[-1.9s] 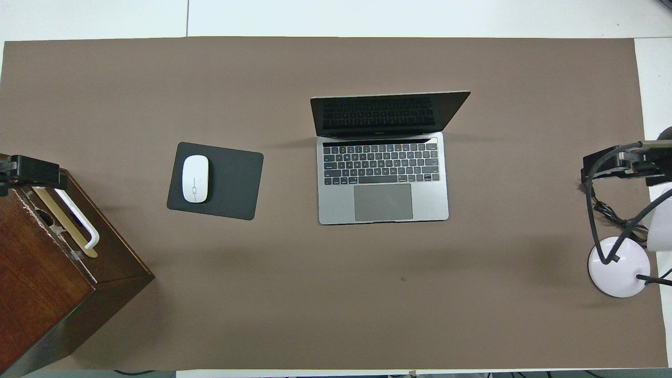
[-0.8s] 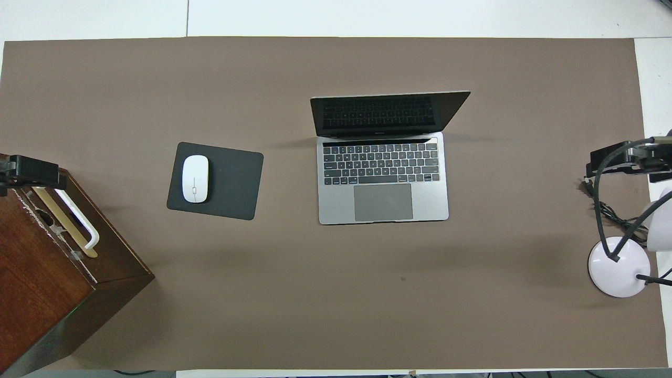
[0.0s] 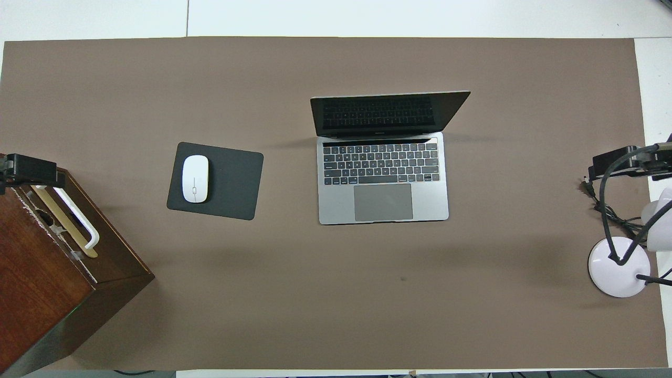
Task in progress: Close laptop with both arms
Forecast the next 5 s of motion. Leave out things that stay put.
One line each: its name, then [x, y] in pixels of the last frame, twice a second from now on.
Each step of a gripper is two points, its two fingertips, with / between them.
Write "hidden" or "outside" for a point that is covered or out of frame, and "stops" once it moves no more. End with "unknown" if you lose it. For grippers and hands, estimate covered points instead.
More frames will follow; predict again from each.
robot's left gripper: [59, 179]/[3, 186] [43, 184]/[33, 185] [47, 187]/[47, 187] [80, 186]/[79, 186] [119, 187]/[118, 187] [168, 197]/[167, 197] [212, 200]/[212, 200] [267, 205]/[267, 205] [300, 208]/[300, 208] [318, 210]/[317, 210] [329, 207]/[328, 207]
robot's right gripper: [652, 172]/[593, 173] [668, 164]/[611, 168] outside/[619, 169] outside/[621, 169] outside/[622, 163] outside/[624, 161] [656, 143]/[651, 144] [662, 102]/[662, 102] [643, 56]/[643, 56] [580, 37]/[579, 37] [506, 46]/[506, 46]

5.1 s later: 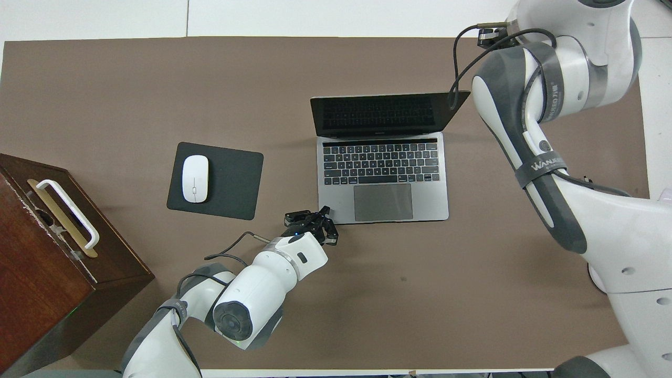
silver laptop: [385, 158] [385, 158] [385, 158] [385, 158] [385, 158] [385, 158] [385, 158] [385, 158] [385, 158] [385, 162] [384, 178]
robot's right gripper: [497, 48]/[497, 48] [471, 53]/[471, 52] [465, 56]/[464, 56] [463, 53]/[463, 53] [451, 47]/[451, 47] [414, 47]/[414, 47] [407, 47]/[406, 47] [404, 62]/[403, 62] [402, 92]/[402, 92] [407, 110]/[407, 110] [410, 138]/[410, 138]

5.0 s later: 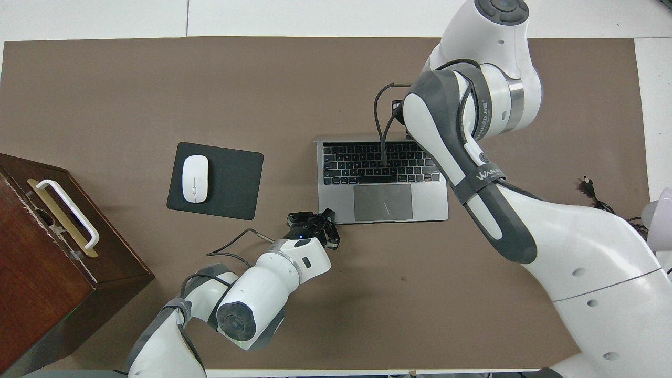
robot's left gripper: [330, 210]/[330, 210] [330, 210]/[330, 210] [330, 210]/[330, 210] [330, 210]/[330, 210] [330, 210]/[330, 210] [329, 209]/[329, 208] [329, 208]/[329, 208] [327, 209]/[327, 209] [318, 216]/[317, 216] [300, 229]/[300, 229] [282, 227]/[281, 226]
robot's right gripper: [411, 140]/[410, 140] [416, 164]/[415, 163] [416, 176]/[415, 176] [415, 176]/[415, 176] [437, 154]/[436, 154] [535, 92]/[535, 92] [600, 77]/[571, 78] [670, 107]/[610, 105] outside/[619, 137] outside/[613, 144] outside/[613, 153]

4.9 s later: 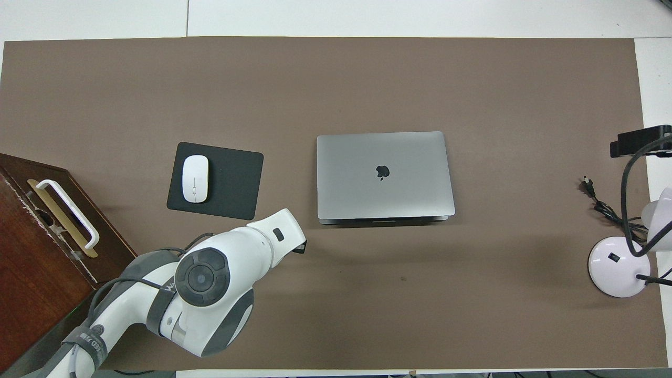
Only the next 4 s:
robot's left gripper: [288, 229]/[288, 229] [248, 214]/[248, 214] [190, 200]/[190, 199] [121, 196]/[107, 195] [82, 173]/[27, 173] [43, 154]/outside [55, 150]/outside [62, 163]/[7, 166] [60, 161]/[4, 164]
robot's right gripper: outside/[615, 149] outside/[612, 161] outside/[614, 167] outside/[615, 172] outside/[624, 172] outside/[625, 172] stops

